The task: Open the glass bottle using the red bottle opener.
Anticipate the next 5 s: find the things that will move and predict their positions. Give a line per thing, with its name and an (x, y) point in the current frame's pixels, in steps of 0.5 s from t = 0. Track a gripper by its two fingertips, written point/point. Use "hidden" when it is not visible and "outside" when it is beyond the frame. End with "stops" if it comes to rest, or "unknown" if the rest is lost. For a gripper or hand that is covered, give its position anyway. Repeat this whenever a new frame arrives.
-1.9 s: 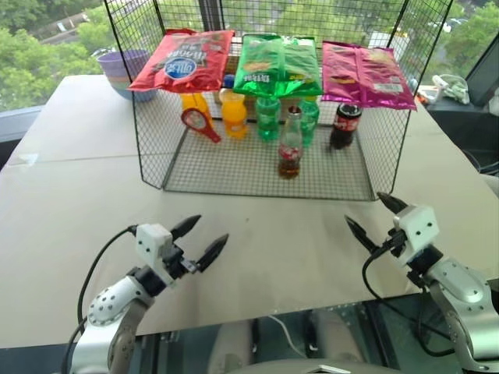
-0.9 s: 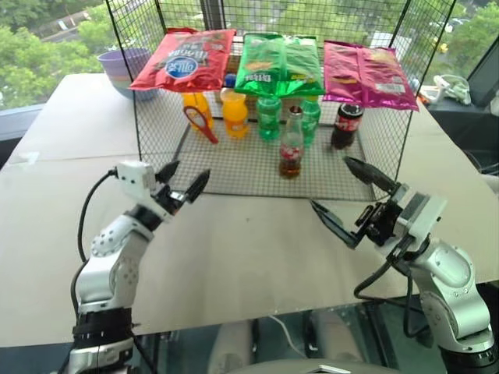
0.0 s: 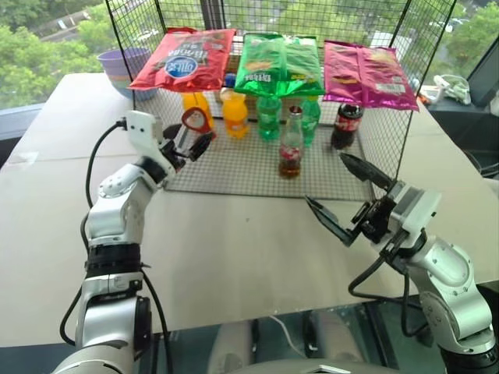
red bottle opener: (199, 123) (199, 123) (207, 137) (236, 161) (253, 172) (261, 174) (266, 178) (266, 180) (265, 182) (304, 179) (332, 172)
left gripper: (182, 124)/(213, 132) (201, 118)/(205, 122) (209, 133)/(212, 137) (239, 157)/(242, 161) (255, 167)/(258, 171) (263, 171)/(266, 175) (270, 175)/(272, 179) (271, 177)/(273, 181) (269, 178)/(272, 185) (254, 159)/(271, 178) (270, 141)/(294, 163)
right gripper: (305, 196)/(340, 153) (305, 198)/(342, 157) (307, 202)/(341, 172) (284, 211)/(306, 187) (272, 204)/(287, 187) (269, 199)/(280, 185) (264, 199)/(277, 185) (262, 201)/(273, 191) (261, 203)/(270, 195) (297, 197)/(304, 192) (322, 188)/(329, 184)

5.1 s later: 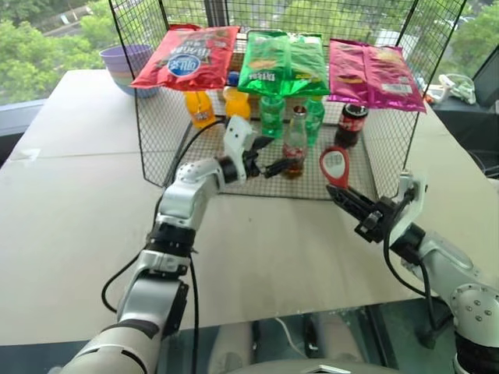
red bottle opener: (336, 171) (334, 173) (332, 176) (328, 176) (325, 175) (324, 167) (312, 164) (300, 165) (291, 167) (298, 169) (304, 164)
glass cola bottle: (295, 145) (288, 164) (281, 182) (278, 196) (280, 198) stops
red metal bottle cap: (299, 110) (290, 128) (281, 146) (278, 162) (283, 166) (284, 163) (283, 163) (280, 163) (276, 164) (284, 166) (288, 165)
left gripper: (274, 137)/(300, 160) (275, 154)/(296, 176) (276, 171)/(292, 192) (277, 180)/(291, 205) (278, 176)/(293, 203) (282, 177)/(297, 199) (282, 177)/(297, 198) (283, 177)/(295, 197) (282, 178)/(292, 197) (286, 181)/(296, 201) (290, 182)/(299, 203)
right gripper: (326, 186)/(334, 182) (324, 189)/(332, 185) (322, 192)/(330, 188) (318, 193)/(327, 188) (317, 190)/(327, 184) (318, 178)/(327, 172) (313, 169)/(318, 162) (304, 168)/(309, 160) (297, 168)/(300, 161) (306, 171)/(308, 162) (314, 161)/(313, 152)

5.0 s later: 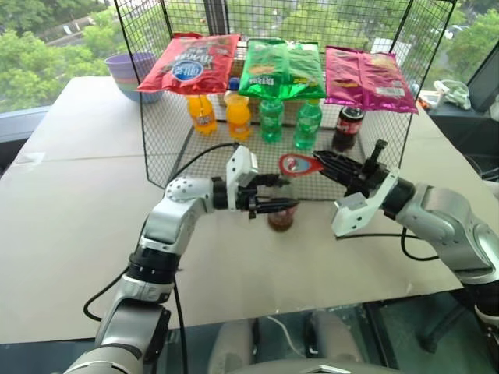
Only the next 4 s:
red bottle opener: (304, 164) (297, 164) (317, 160) (328, 186) (340, 215) (342, 222) stops
red metal bottle cap: (288, 165) (285, 165) (275, 214) (290, 245) (296, 212) (297, 206) stops
left gripper: (290, 182)/(299, 203) (288, 181)/(299, 202) (289, 180)/(299, 201) (289, 180)/(300, 200) (289, 179)/(300, 200) (286, 179)/(298, 201) (267, 181)/(282, 202) (238, 183)/(258, 200) (200, 184)/(228, 196)
right gripper: (314, 161)/(313, 152) (307, 161)/(306, 153) (323, 166)/(327, 158) (326, 198)/(336, 191) (327, 225)/(342, 221) (336, 219)/(364, 209) (342, 219)/(374, 201) (353, 227)/(386, 207) (373, 232)/(408, 212)

